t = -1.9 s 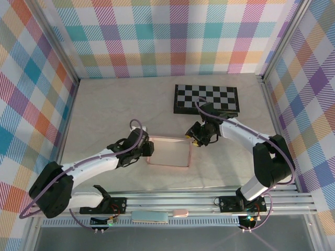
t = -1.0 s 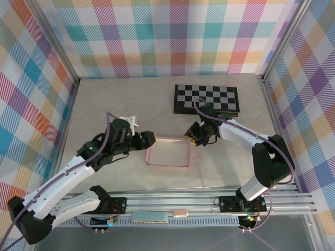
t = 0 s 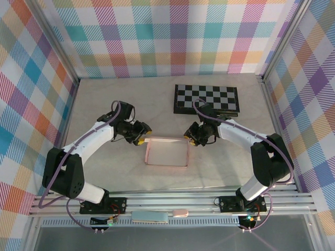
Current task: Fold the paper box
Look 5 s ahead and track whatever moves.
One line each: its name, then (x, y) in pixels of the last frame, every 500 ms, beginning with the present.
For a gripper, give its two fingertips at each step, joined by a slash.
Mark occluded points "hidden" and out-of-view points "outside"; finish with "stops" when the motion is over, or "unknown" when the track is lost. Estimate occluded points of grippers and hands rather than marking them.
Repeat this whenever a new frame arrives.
pink paper box: (167, 150) (167, 149) (167, 150) (167, 151) (167, 152) (165, 152) (163, 149) (164, 144) (166, 140) (168, 136) (168, 133)
robot's left gripper: (145, 140)/(151, 134) (148, 140)/(151, 137) (147, 146)/(151, 143) (143, 150)/(148, 148) (141, 155)/(148, 152) (143, 155)/(148, 153) (144, 153)/(147, 151) (145, 148)/(147, 147) (146, 145)/(147, 145) (150, 144)/(150, 144) (152, 142)/(152, 142)
robot's right gripper: (186, 138)/(189, 141) (185, 139)/(188, 142) (185, 140)/(187, 142) (186, 141)/(190, 144) (181, 145)/(189, 150) (183, 152)/(188, 155) (179, 146)/(182, 148) (178, 139)/(181, 140) (178, 133)/(183, 136) (186, 128)/(195, 136) (176, 130)/(182, 141)

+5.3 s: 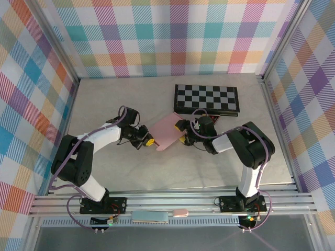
pink paper box: (168, 131) (170, 126) (171, 128) (172, 132) (172, 132) (172, 132) (173, 133) (175, 135) (183, 139) (187, 137) (187, 138)
robot's left gripper: (153, 142)/(153, 142) (144, 126)/(150, 120) (153, 126)/(162, 128) (166, 132)/(172, 139) (168, 134)/(173, 140) (169, 136)/(171, 138) (170, 135)/(171, 136) (167, 132)/(173, 137) (170, 132)/(176, 141) (178, 139)/(182, 149) (178, 140)/(180, 147)
robot's right gripper: (174, 126)/(177, 136) (175, 123)/(177, 127) (183, 120)/(185, 124) (187, 129)/(190, 134) (186, 130)/(189, 134) (185, 129)/(188, 134) (184, 126)/(188, 133) (187, 129)/(190, 134) (192, 133)/(195, 138) (192, 133)/(195, 139) (193, 115)/(201, 129)

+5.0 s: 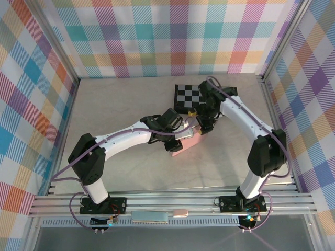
pink paper box: (187, 138) (188, 138) (188, 138) (188, 139) (184, 137) (179, 136) (176, 134) stops
robot's left gripper: (178, 140)/(180, 147) (176, 138)/(178, 145) (174, 138)/(176, 145) (174, 138)/(176, 145) (173, 137)/(175, 143) (161, 134)/(163, 141) (158, 134)/(160, 141) stops
robot's right gripper: (192, 118)/(199, 131) (210, 120)/(215, 129) (208, 126)/(212, 132) (209, 129)/(211, 135) (212, 121)/(216, 127) (209, 120)/(214, 121) (201, 121)/(206, 120) (195, 123)/(200, 120) (196, 124)/(199, 122) stops

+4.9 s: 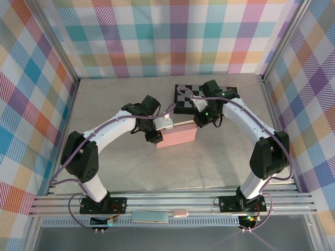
robot's left gripper: (158, 133)/(160, 139) (158, 133)/(160, 139) (158, 133)/(160, 138) (158, 125)/(163, 134) (151, 121)/(158, 125) (146, 127)/(155, 130) (148, 127)/(154, 129) (148, 127)/(153, 129) (144, 122)/(152, 124) (148, 121)/(154, 124) (149, 122)/(153, 124)

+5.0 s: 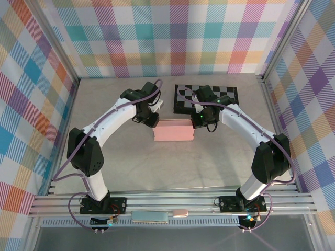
robot's left gripper: (149, 121)/(153, 124) (152, 121)/(152, 121) (152, 121)/(152, 122) (154, 121)/(154, 121) (154, 123)/(154, 123) (155, 123)/(155, 123) (155, 123)/(155, 123) (154, 127)/(154, 127) stops

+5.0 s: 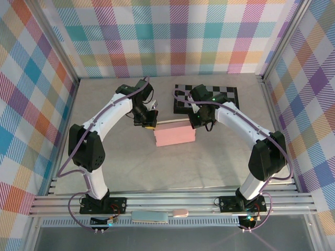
robot's left gripper: (154, 128)/(154, 128) (153, 129)/(153, 129) (154, 131)/(154, 131) (154, 132)/(154, 132) (154, 132)/(154, 132) (151, 130)/(160, 129) (152, 135)/(156, 125) (155, 137)/(156, 130) (155, 135)/(156, 132) (157, 135)/(157, 135) (159, 135)/(159, 135)
robot's right gripper: (195, 123)/(195, 123) (195, 123)/(195, 123) (193, 118)/(205, 122) (192, 116)/(197, 130) (191, 121)/(193, 131) (191, 122)/(193, 128) (191, 122)/(192, 128) (191, 123)/(192, 128) (191, 123)/(192, 127) (193, 123)/(196, 131) (196, 118)/(200, 125)

